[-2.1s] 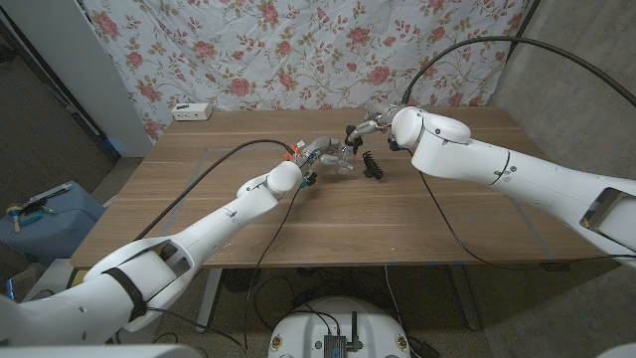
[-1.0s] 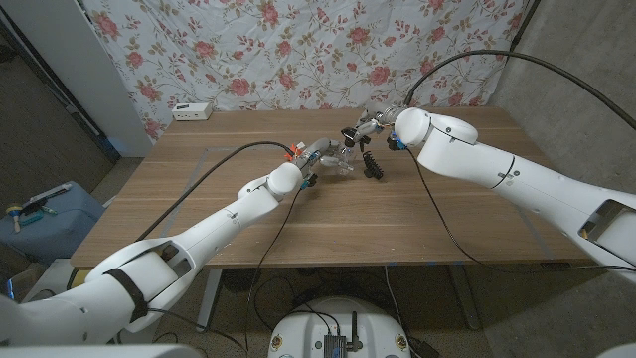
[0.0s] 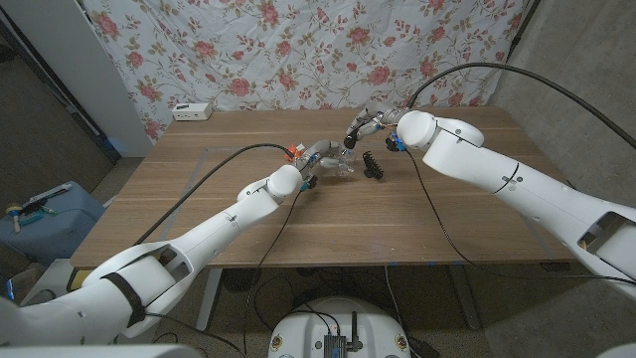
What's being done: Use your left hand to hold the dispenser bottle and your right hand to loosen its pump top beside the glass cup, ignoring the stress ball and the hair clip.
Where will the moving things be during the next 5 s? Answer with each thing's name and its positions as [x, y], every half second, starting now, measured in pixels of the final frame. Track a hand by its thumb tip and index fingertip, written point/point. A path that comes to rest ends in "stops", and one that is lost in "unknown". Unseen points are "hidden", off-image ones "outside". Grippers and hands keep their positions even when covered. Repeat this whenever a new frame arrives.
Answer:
right robot hand: [358, 138]/[348, 132] [358, 138]/[346, 131] [358, 137]/[345, 128] [359, 135]/[347, 123] [360, 132]/[353, 118] [359, 124]/[363, 111] [358, 120]/[365, 111] [357, 116]/[367, 111] [354, 115]/[366, 112] [349, 116]/[363, 115] [345, 117]/[360, 119]

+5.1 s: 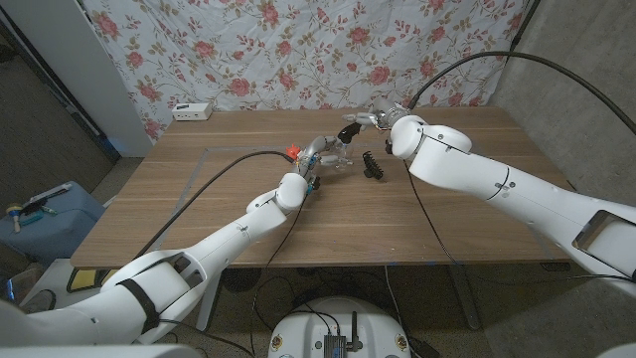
right robot hand: [344, 117]/[360, 119] [342, 118]/[357, 122] [342, 121]/[355, 125] [344, 125]/[354, 127] [345, 127]/[354, 127] [347, 131]/[354, 126] [350, 134]/[355, 125] [353, 135]/[355, 125] stops

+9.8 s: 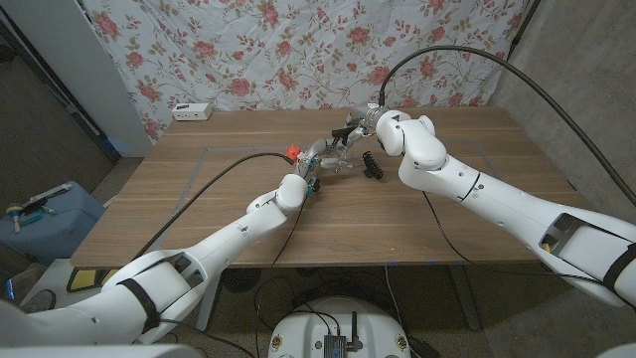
black spray pump top with tube: [344, 135] [344, 135] [344, 133] [344, 131] [346, 129] [347, 126] [347, 124] [349, 121] [352, 117] [355, 113] [359, 109]
right robot hand: [348, 145]/[346, 125] [348, 144]/[346, 125] [348, 143]/[346, 124] [348, 140]/[348, 122] [350, 138]/[350, 120] [351, 136]/[352, 117] [351, 133]/[352, 114] [353, 129]/[354, 111] [357, 125]/[359, 106] [361, 120]/[363, 101] [364, 118]/[367, 98]

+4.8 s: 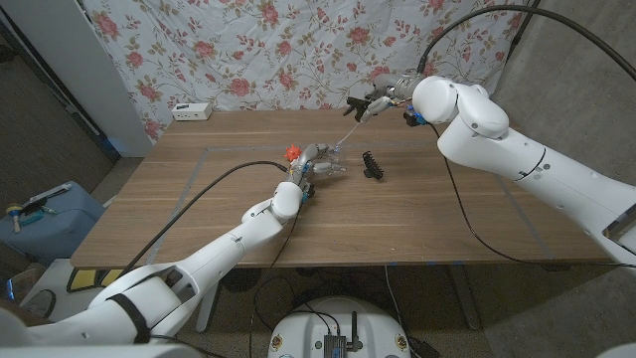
clear plastic bottle: [335, 160] [334, 161] [332, 162] [330, 162] [328, 162] [326, 163] [323, 164] [321, 165] stops
black spray pump top with tube: [358, 110] [362, 108] [365, 105] [367, 105] [369, 106] [372, 109] [375, 110] [378, 112] [379, 115] stops
left robot hand: [346, 169]/[339, 149] [344, 169]/[337, 150] [343, 170]/[335, 151] [341, 170]/[333, 151] [340, 170]/[332, 151] [338, 172]/[330, 153] [336, 173]/[327, 155] [334, 174]/[325, 156] stops
right robot hand: [363, 118]/[366, 98] [366, 117]/[369, 96] [369, 115]/[372, 95] [371, 115]/[374, 95] [372, 116]/[376, 96] [375, 118]/[380, 99] [378, 119]/[383, 102] [380, 121]/[385, 104] [381, 123]/[387, 107] stops

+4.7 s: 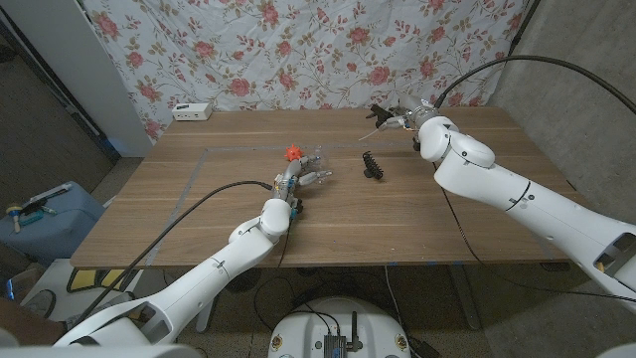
black spray pump top with tube: [381, 116] [381, 117] [381, 118] [382, 118] [383, 119] [385, 122] [388, 125] [390, 129] [392, 133] [393, 137] [394, 143]
left robot hand: [332, 172]/[321, 156] [331, 172]/[319, 155] [330, 171]/[318, 154] [329, 171]/[317, 153] [329, 170]/[316, 152] [327, 169]/[316, 150] [326, 166]/[315, 149] [323, 161]/[310, 146] [316, 153]/[302, 140] [308, 148]/[295, 136] [304, 144]/[291, 133]
right robot hand: [383, 124]/[389, 109] [382, 126]/[389, 110] [382, 127]/[389, 111] [382, 129]/[390, 112] [382, 130]/[391, 113] [384, 132]/[393, 116] [386, 136]/[395, 119] [388, 140]/[397, 124] [390, 144]/[399, 129] [390, 148]/[401, 134] [389, 152]/[401, 139]

